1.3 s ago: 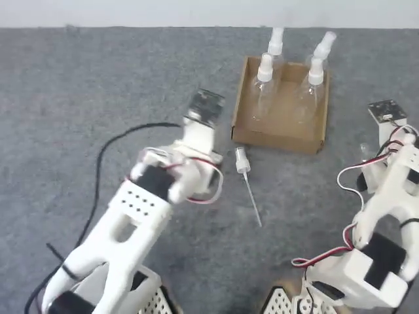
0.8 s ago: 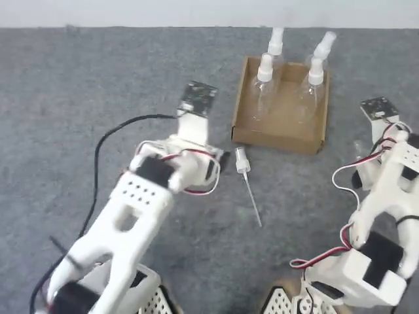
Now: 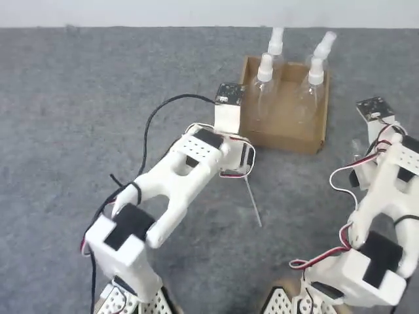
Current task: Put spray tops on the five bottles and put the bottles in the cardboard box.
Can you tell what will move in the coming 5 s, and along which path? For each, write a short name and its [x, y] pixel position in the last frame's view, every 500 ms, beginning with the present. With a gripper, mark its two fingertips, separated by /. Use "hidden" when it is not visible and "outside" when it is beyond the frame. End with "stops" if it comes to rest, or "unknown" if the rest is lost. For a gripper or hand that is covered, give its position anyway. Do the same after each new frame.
white spray top with tube: [246, 174] [228, 168] [209, 163] [191, 157] [191, 157] [190, 158] [175, 181] [171, 189] [171, 190] [168, 185] [165, 180]
clear plastic bottle: [363, 166] [361, 166] [358, 165] [355, 164] [355, 164] [363, 166] [371, 169] [367, 176] stops
left gripper: [229, 155]/[247, 159] [209, 150]/[226, 153] [188, 144]/[205, 147] [168, 139]/[183, 141] [193, 139]/[207, 148] [196, 142]/[206, 150] [177, 164]/[187, 168] [172, 170]/[183, 174] [173, 171]/[183, 175] [171, 164]/[181, 169] [165, 158]/[177, 161]
right gripper: [352, 175]/[375, 168] [349, 174]/[372, 167] [347, 174]/[369, 166] [344, 173]/[367, 166] [344, 173]/[367, 166] [352, 174]/[375, 167] [359, 178]/[382, 171] [354, 183]/[377, 177] [352, 185]/[376, 179] [352, 185]/[376, 179] [351, 182]/[375, 175]

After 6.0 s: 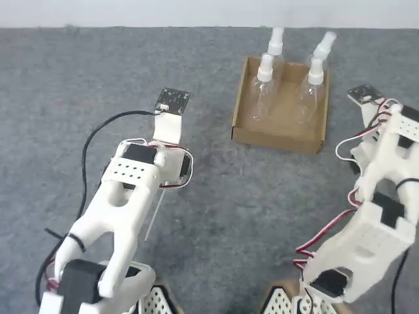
white spray top with tube: [164, 188] [152, 171] [140, 154] [116, 122] [92, 84] [104, 83] [128, 100] [144, 120] [158, 136] [164, 141] [171, 145]
clear plastic bottle: [365, 162] [341, 155] [317, 148] [261, 158] [188, 186] [172, 195] [172, 191] [176, 185] [180, 181] stops
left gripper: [164, 167]/[175, 171] [150, 148]/[163, 149] [135, 128]/[151, 127] [105, 97]/[125, 95] [73, 65]/[97, 60] [85, 62]/[108, 56] [111, 77]/[132, 72] [126, 99]/[147, 94] [139, 115]/[160, 111] [138, 111]/[159, 109] [137, 108]/[158, 107]
right gripper: [351, 164]/[373, 154] [327, 157]/[350, 147] [303, 150]/[327, 140] [247, 163]/[269, 149] [173, 195]/[192, 173] [155, 201]/[173, 174] [155, 197]/[172, 169] [158, 192]/[178, 166] [161, 187]/[182, 163] [163, 185]/[185, 161] [165, 182]/[187, 159]

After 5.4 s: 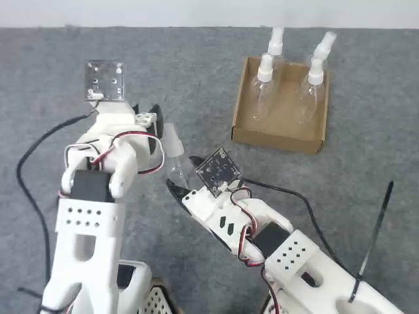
white spray top with tube: [175, 148] [175, 150] [176, 152] [179, 156] [186, 152] [193, 93] [179, 101] [204, 106] [280, 84] [285, 78] [291, 83]
clear plastic bottle: [183, 178] [183, 178] [183, 178] [187, 181] [193, 181] [199, 126] [186, 130] [206, 127] [272, 112] [276, 108] [282, 111]
left gripper: [137, 105]/[157, 105] [154, 126]/[174, 129] [144, 115]/[165, 118] [158, 122]/[177, 125] [121, 108]/[142, 109] [150, 145]/[174, 148] [159, 142]/[193, 154] [159, 142]/[196, 152] [160, 145]/[195, 153] [147, 138]/[151, 138] [147, 138]/[151, 138]
right gripper: [166, 180]/[189, 157] [166, 180]/[189, 157] [166, 180]/[189, 157] [168, 184]/[190, 161] [175, 177]/[199, 156] [179, 120]/[206, 105] [164, 127]/[192, 112] [184, 121]/[213, 108] [255, 104]/[285, 96] [261, 96]/[289, 92] [266, 97]/[294, 94]

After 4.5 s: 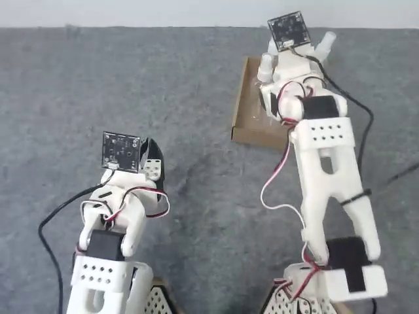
white spray top with tube: [285, 78] [291, 83] [289, 87] [287, 90] [285, 91] [284, 93] stops
clear plastic bottle: [276, 108] [282, 111] [282, 114] [281, 116] stops
left gripper: [147, 138]/[151, 138] [147, 138]/[151, 138] [147, 138]/[151, 138] [146, 138]/[151, 138] [146, 138]/[151, 138] [143, 137]/[148, 137] [136, 135]/[141, 136] [130, 137]/[134, 137] [132, 154]/[136, 154] [132, 180]/[137, 180] [124, 199]/[129, 199]
right gripper: [261, 96]/[289, 92] [266, 97]/[294, 94] [264, 100]/[293, 96] [262, 102]/[295, 98] [261, 104]/[297, 99] [263, 106]/[300, 101] [269, 109]/[304, 103] [275, 126]/[308, 120] [286, 185]/[310, 180] [299, 208]/[310, 206] [300, 213]/[307, 211]

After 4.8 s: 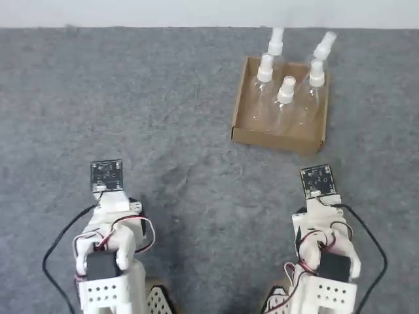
right gripper: [301, 211]/[308, 209] [300, 217]/[306, 215] [299, 220]/[306, 218] stops

